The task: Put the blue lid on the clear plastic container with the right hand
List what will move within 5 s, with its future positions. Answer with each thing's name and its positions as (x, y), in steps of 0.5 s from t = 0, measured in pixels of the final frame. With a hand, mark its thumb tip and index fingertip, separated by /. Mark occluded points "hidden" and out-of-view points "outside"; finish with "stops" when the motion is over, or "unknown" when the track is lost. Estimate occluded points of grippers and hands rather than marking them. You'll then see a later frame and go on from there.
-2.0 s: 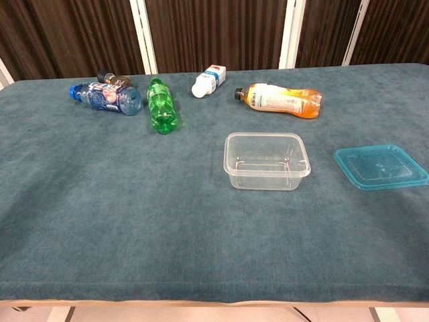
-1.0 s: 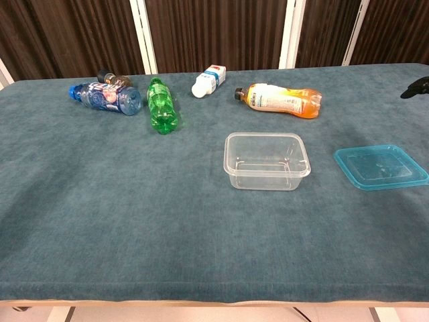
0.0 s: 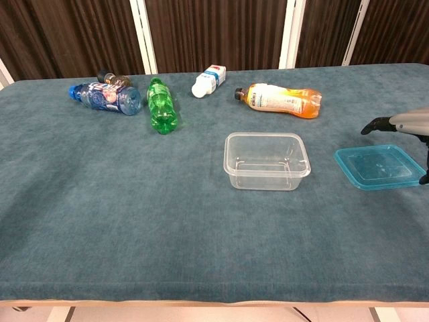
blue plastic lid: (381, 167) (381, 167) (381, 167) (385, 165) (393, 139) (367, 119) (304, 122) (285, 130) (269, 133) (264, 144) (260, 152)
right robot hand: (420, 182)/(362, 133) (410, 185)/(356, 137) (405, 189)/(352, 141) (408, 188)/(358, 142) (420, 168)/(372, 108) (385, 157)/(349, 84) (318, 159)/(292, 89) (299, 166)/(274, 99) (283, 168)/(261, 101) (280, 176)/(256, 113) (284, 174)/(260, 111)

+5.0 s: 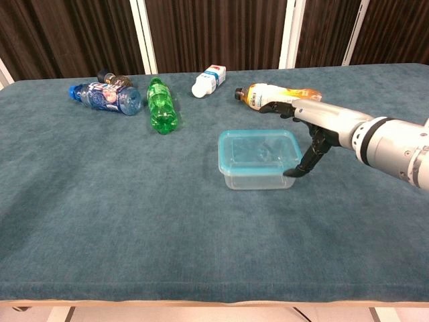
right robot hand: (284, 174)/(260, 111) (299, 151)/(270, 97) (302, 152)/(276, 119) (301, 156)/(277, 136) (300, 155)/(277, 140) (300, 151)/(276, 142) (301, 153)/(277, 143) (301, 155)/(271, 120) (267, 160)/(237, 121) (250, 166)/(222, 129) (249, 167)/(221, 130)

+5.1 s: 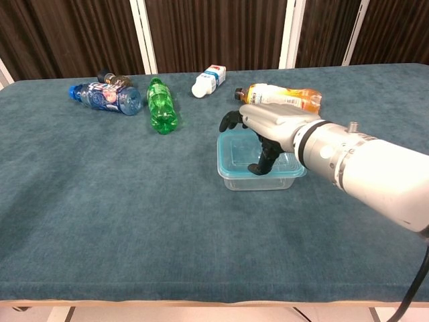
right robot hand: (249, 167)/(221, 130) (244, 162)/(219, 137) (245, 145)/(221, 139) (249, 146)/(223, 137) (252, 171)/(221, 131) (250, 191)/(212, 151) (248, 202)/(207, 162) (246, 204)/(205, 165) (246, 205)/(206, 167) (256, 199)/(214, 157) (285, 161)/(241, 111)

